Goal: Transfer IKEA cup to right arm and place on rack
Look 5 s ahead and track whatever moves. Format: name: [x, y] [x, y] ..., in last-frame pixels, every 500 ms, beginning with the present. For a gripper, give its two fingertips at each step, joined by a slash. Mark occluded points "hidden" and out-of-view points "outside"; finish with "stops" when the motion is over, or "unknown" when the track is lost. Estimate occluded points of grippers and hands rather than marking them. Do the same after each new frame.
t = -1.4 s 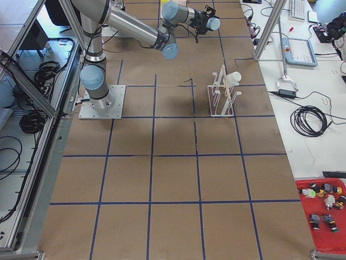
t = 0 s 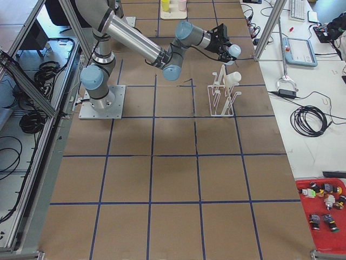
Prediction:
light blue cup: [232, 54] [242, 69] [251, 85] [247, 86] [243, 88] [240, 90] [238, 94] [236, 97] stops
robot's right gripper: [239, 59]/[241, 69] [249, 74]/[251, 83] [254, 79]/[256, 88] [249, 82]/[251, 91] [246, 83]/[248, 92] [243, 84]/[245, 94] [243, 80]/[246, 93] [244, 73]/[247, 86] [238, 63]/[241, 76] [224, 53]/[227, 66] [209, 44]/[210, 57]

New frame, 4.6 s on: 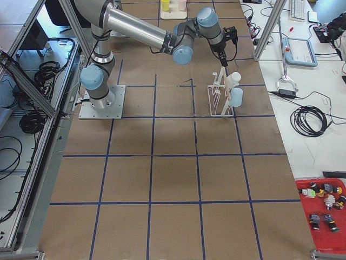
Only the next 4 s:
robot's right gripper: [223, 52]/[225, 65] [207, 44]/[208, 56] [192, 37]/[191, 48] [182, 36]/[181, 48] [181, 36]/[181, 47] [184, 34]/[184, 45] stops

